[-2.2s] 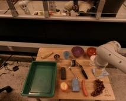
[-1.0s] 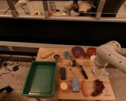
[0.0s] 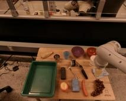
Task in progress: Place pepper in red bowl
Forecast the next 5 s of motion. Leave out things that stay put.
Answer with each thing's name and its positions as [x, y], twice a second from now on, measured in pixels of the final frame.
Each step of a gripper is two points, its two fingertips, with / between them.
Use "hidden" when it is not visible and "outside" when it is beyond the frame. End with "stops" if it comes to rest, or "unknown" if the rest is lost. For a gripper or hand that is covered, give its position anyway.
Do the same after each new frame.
robot's right gripper: [97, 76]/[94, 61] [97, 76]/[94, 61] [97, 76]/[94, 62] [93, 80]/[90, 65] [90, 83]/[88, 68] [88, 88]/[85, 72] [87, 90]/[83, 74] [87, 90]/[83, 74] [86, 93]/[85, 77] [88, 96]/[87, 79] [88, 98]/[87, 82]

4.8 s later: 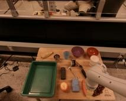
long red pepper: [84, 88] [84, 88] [84, 88] hidden [84, 88] [84, 88] [84, 88] [84, 88] [83, 87] [82, 86] [81, 85]
robot's right gripper: [88, 97]/[87, 81] [87, 98]/[85, 81] [86, 97]/[85, 81] [85, 98]/[86, 82] [84, 99]/[85, 84] [86, 98]/[88, 84] [86, 98]/[88, 84] [86, 97]/[87, 86] [86, 95]/[87, 87] [87, 93]/[87, 89] [87, 92]/[87, 88]

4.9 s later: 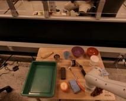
long red pepper: [81, 86] [80, 84] [79, 82] [78, 79] [79, 77] [79, 75] [81, 72] [83, 72] [83, 72] [82, 71] [81, 64]
robot's right gripper: [87, 92]/[87, 88] [87, 91]/[88, 87] [85, 88]/[86, 84] [85, 86]/[86, 82] [84, 84]/[86, 80] [84, 82]/[85, 78] [88, 79]/[89, 75] [88, 79]/[89, 75] [88, 79]/[89, 75] [88, 79]/[89, 75] [85, 71]/[86, 67]

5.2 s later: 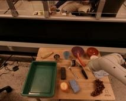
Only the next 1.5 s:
long red pepper: [81, 60] [82, 53] [83, 52] [83, 50]
robot's right gripper: [84, 67]/[86, 64] [85, 60]/[87, 57] [86, 60]/[87, 57] [86, 58]/[88, 55]

